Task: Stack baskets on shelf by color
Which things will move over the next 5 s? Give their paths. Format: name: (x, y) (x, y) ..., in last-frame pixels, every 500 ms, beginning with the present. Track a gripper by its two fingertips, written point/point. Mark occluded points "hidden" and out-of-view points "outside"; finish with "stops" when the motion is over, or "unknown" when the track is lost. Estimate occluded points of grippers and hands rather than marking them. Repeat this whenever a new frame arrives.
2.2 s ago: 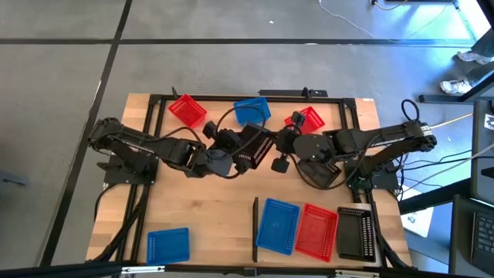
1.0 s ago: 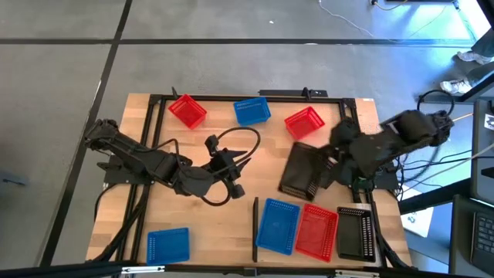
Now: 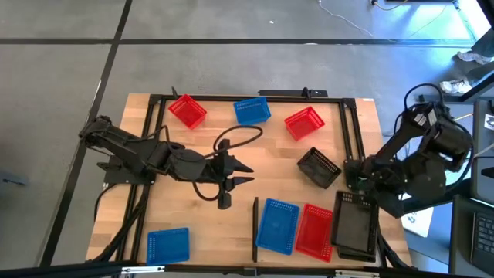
black plastic basket: (355, 222) (364, 233) (362, 233) (362, 233) (361, 233) (359, 233) stops
robot's left gripper: (254, 171)/(254, 177) (256, 167)/(256, 173) (256, 166)/(256, 172) (256, 166)/(257, 172) (256, 166)/(257, 172) (256, 166)/(257, 172) (256, 166)/(257, 172) (256, 166)/(257, 172) (256, 166)/(257, 172) (256, 166)/(256, 172) (240, 171)/(241, 176)
robot's right gripper: (366, 201)/(366, 201) (376, 211)/(376, 211) (374, 211)/(374, 211) (373, 211)/(373, 210) (372, 212)/(372, 208) (372, 211)/(372, 210) (366, 210)/(366, 209) (367, 210)/(367, 208) (364, 211)/(364, 208) (365, 214)/(365, 209) (352, 200)/(352, 199)

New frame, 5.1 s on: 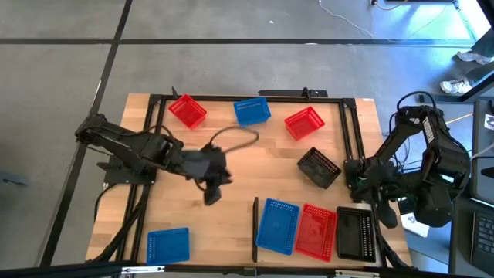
robot's left gripper: (231, 178)/(231, 183) (206, 191)/(207, 195) (215, 161)/(218, 164) (226, 137)/(229, 140) (228, 129)/(231, 132) (227, 124)/(229, 127) (224, 119)/(226, 123) stops
robot's right gripper: (351, 197)/(351, 196) (348, 186)/(348, 186) (339, 145)/(339, 145) (334, 133)/(334, 133) (303, 128)/(303, 128) (286, 136)/(289, 134) (289, 131)/(293, 128) (290, 132)/(294, 129) (290, 130)/(294, 127) (291, 131)/(295, 128) (292, 134)/(296, 132)

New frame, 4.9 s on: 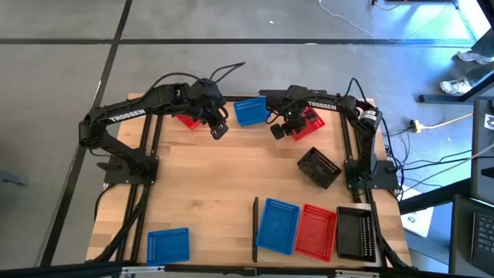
small red basket: (304, 123) (304, 123) (302, 122) (300, 121) (299, 126) (305, 147) (314, 179) (322, 210) (325, 214) (325, 215) (324, 218)
robot's left gripper: (223, 118)/(226, 122) (223, 118)/(226, 122) (223, 118)/(226, 122) (223, 118)/(226, 122) (223, 116)/(224, 120) (228, 118)/(229, 122) (231, 114)/(233, 118) (234, 126)/(233, 130) (233, 134)/(232, 138) stops
robot's right gripper: (292, 136)/(297, 133) (291, 136)/(295, 134) (292, 140)/(295, 138) (299, 134)/(299, 134) (294, 141)/(294, 141) (316, 177)/(316, 177) (331, 225)/(331, 225) (332, 235)/(332, 235) (333, 239)/(333, 239) stops

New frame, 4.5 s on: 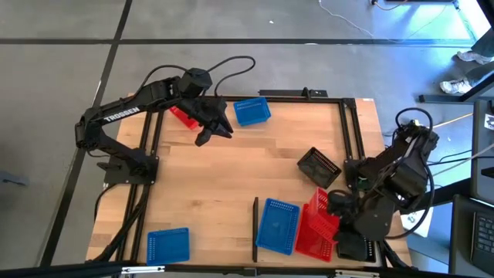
small red basket: (325, 215) (324, 218) (323, 221) (321, 223) stops
robot's left gripper: (233, 132)/(232, 136) (233, 131)/(232, 136) (233, 132)/(232, 136) (233, 132)/(232, 136) (232, 133)/(231, 137) (218, 138)/(218, 142) (192, 161)/(193, 165) (167, 193)/(167, 198) (170, 216)/(170, 220) (173, 225)/(172, 229) (174, 225)/(173, 230)
robot's right gripper: (334, 240)/(334, 240) (335, 240)/(335, 239) (335, 240)/(335, 238) (334, 239)/(334, 238) (330, 236)/(330, 234) (320, 191)/(320, 188) (314, 152)/(315, 149) (312, 154)/(313, 151) (311, 162)/(311, 160) stops

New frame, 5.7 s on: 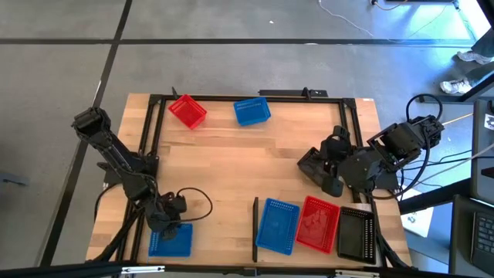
large blue basket: (171, 240) (171, 239) (172, 237) (177, 228) (200, 189) (222, 150) (229, 137) (233, 131) (236, 126) (239, 126) (238, 132)
robot's left gripper: (181, 222)/(181, 226) (184, 220)/(184, 224) (181, 222)/(181, 226) (179, 225)/(179, 226) (196, 192)/(196, 192) (215, 130)/(215, 130) (227, 119)/(227, 119) (228, 115)/(228, 115) (225, 110)/(225, 110) (226, 114)/(226, 114) (227, 118)/(227, 118)
robot's right gripper: (310, 162)/(311, 160) (310, 162)/(311, 160) (311, 165)/(312, 162) (311, 171)/(311, 169) (309, 168)/(310, 165) (297, 150)/(298, 147) (282, 141)/(283, 139) (261, 136)/(263, 129) (244, 137)/(246, 130) (245, 127)/(248, 120) (246, 121)/(248, 117)

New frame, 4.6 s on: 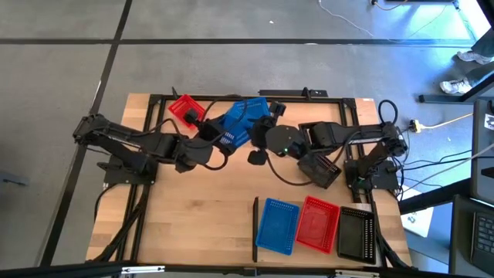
large blue basket: (239, 126) (238, 134) (240, 134) (243, 143) (255, 160) (272, 199) (275, 218) (276, 221) (277, 224) stops
robot's left gripper: (226, 115)/(226, 115) (227, 118)/(227, 118) (229, 115)/(232, 118) (230, 126)/(234, 130) (212, 130)/(215, 134) (202, 125)/(205, 129) stops
robot's right gripper: (245, 125)/(248, 118) (246, 120)/(247, 119) (247, 118)/(247, 118) (251, 121)/(251, 121) (265, 140)/(265, 140) (280, 180)/(280, 180) (284, 202)/(284, 202) (285, 208)/(285, 208) (286, 205)/(286, 205) stops

